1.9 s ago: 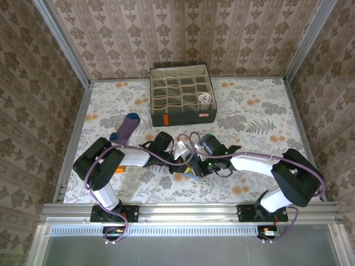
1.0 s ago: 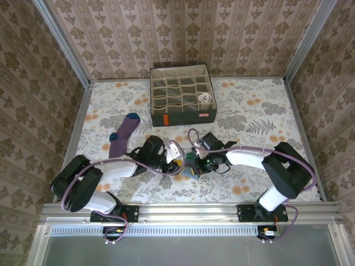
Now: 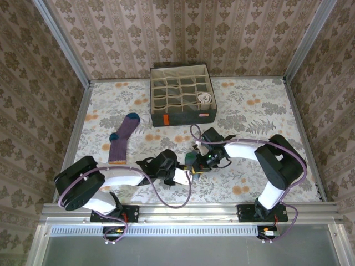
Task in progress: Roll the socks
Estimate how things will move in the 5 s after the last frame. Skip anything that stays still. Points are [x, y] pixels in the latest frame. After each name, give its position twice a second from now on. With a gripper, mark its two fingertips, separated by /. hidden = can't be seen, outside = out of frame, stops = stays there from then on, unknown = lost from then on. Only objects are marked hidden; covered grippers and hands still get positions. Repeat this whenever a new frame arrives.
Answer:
robot's left gripper: [186, 171]/[185, 178] [189, 172]/[189, 172] [191, 176]/[191, 176] [191, 174]/[191, 174] [189, 171]/[189, 171] [188, 169]/[188, 171] [185, 159]/[186, 169] [191, 156]/[192, 166] [196, 162]/[196, 163] [196, 163]/[196, 165] [188, 159]/[189, 166]
robot's right gripper: [194, 172]/[195, 172] [194, 173]/[195, 173] [199, 161]/[202, 161] [195, 171]/[200, 170] [192, 175]/[198, 172] [197, 173]/[197, 173] [200, 170]/[200, 170] [200, 169]/[200, 169] [201, 166]/[204, 166] [202, 170]/[202, 170] [202, 169]/[202, 169]

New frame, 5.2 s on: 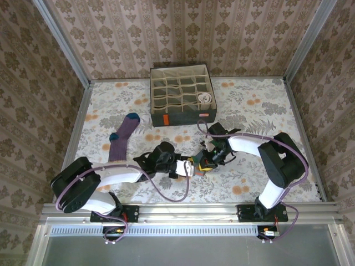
blue sock with green toe: [205, 157] [205, 157] [207, 158] [208, 165] [207, 166] [206, 166] [206, 166] [207, 165] [205, 166] [204, 168] [206, 170]
robot's left gripper: [193, 163]/[192, 170] [193, 166]/[191, 173] [197, 169]/[197, 169] [198, 177]/[198, 178] [197, 178]/[197, 179] [195, 177]/[195, 177] [193, 175]/[194, 177] [196, 173]/[196, 174] [197, 180]/[197, 181] [199, 180]/[199, 181] [208, 177]/[207, 178]
robot's right gripper: [202, 170]/[202, 170] [202, 170]/[202, 170] [202, 168]/[208, 168] [211, 163]/[215, 163] [204, 173]/[211, 169] [200, 178]/[206, 173] [202, 174]/[202, 174] [213, 159]/[221, 159] [213, 162]/[216, 163] [202, 157]/[204, 157] [206, 150]/[215, 153]

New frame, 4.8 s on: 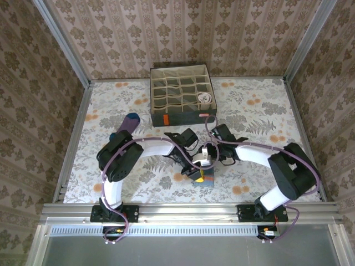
blue sock with green toe: [206, 169] [207, 172] [207, 173] [205, 172] [204, 171] [205, 171] [202, 170] [202, 169] [199, 163] [198, 160] [199, 159]
robot's left gripper: [201, 179]/[201, 180] [199, 178]/[199, 178] [198, 177]/[198, 178] [198, 178]/[198, 179] [197, 176]/[197, 177] [196, 175]/[197, 176] [194, 173]/[194, 174] [195, 174]/[195, 175] [197, 171]/[197, 172] [196, 168]/[196, 169] [196, 167]/[196, 168]
robot's right gripper: [200, 154]/[208, 155] [214, 156]/[223, 160] [218, 168]/[228, 173] [218, 169]/[218, 169] [198, 148]/[198, 148] [197, 141]/[199, 141] [207, 147]/[215, 150] [206, 161]/[206, 161] [200, 147]/[200, 148] [196, 144]/[202, 146] [207, 144]/[218, 148]

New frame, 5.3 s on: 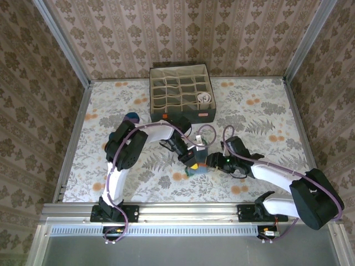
robot's left gripper: [195, 166]/[196, 167] [195, 165]/[195, 166] [191, 158]/[191, 163] [193, 157]/[192, 166] [195, 161]/[193, 171] [193, 164]/[192, 166] [195, 162]/[195, 164] [196, 165]/[196, 165] [195, 165]/[195, 165] [195, 164]/[196, 164] [192, 162]/[192, 167]
robot's right gripper: [207, 162]/[215, 165] [201, 163]/[204, 164] [202, 163]/[203, 163] [201, 162]/[201, 163] [200, 163]/[201, 163] [200, 163]/[201, 163] [207, 160]/[213, 161] [205, 160]/[211, 162] [200, 159]/[206, 160] [199, 162]/[204, 163] [199, 161]/[200, 161]

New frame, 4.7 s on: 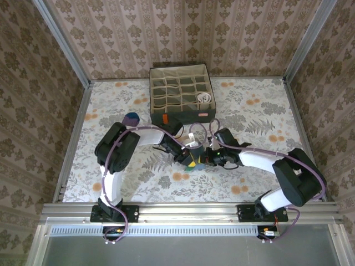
blue sock with green toe: [196, 156] [195, 155] [195, 155] [196, 156] [198, 156] [196, 158] [196, 158] [197, 158] [198, 158] [201, 160] [202, 162]
robot's left gripper: [194, 164]/[194, 165] [191, 158]/[191, 166] [192, 161]/[192, 173] [194, 162]/[194, 163] [195, 161]/[195, 162] [194, 162]/[195, 163] [190, 159]/[191, 165] [191, 159]/[190, 170] [194, 161]/[194, 161] [197, 163]/[197, 164] [198, 166]/[198, 167]
robot's right gripper: [200, 161]/[201, 161] [199, 161]/[199, 161] [198, 161]/[199, 161] [199, 159]/[204, 160] [201, 157]/[208, 159] [199, 161]/[205, 163] [202, 161]/[202, 162] [202, 161]/[202, 161] [201, 160]/[203, 161] [203, 158]/[211, 160] [203, 163]/[206, 164]

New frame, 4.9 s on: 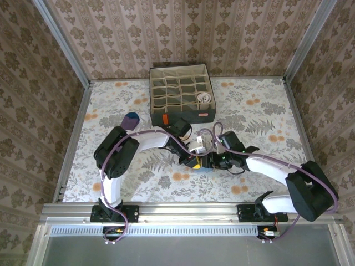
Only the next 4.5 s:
robot's left gripper: [198, 165]/[198, 166] [192, 163]/[193, 168] [193, 163]/[192, 176] [193, 159]/[193, 168] [191, 163]/[191, 164] [195, 166]/[195, 168] stops
robot's right gripper: [202, 164]/[210, 165] [202, 163]/[203, 163] [201, 163]/[202, 163] [199, 162]/[200, 163] [202, 154]/[209, 157] [214, 160]/[221, 161] [211, 159]/[218, 155] [210, 161]/[218, 150] [203, 173]/[207, 158] [203, 173]/[206, 158]

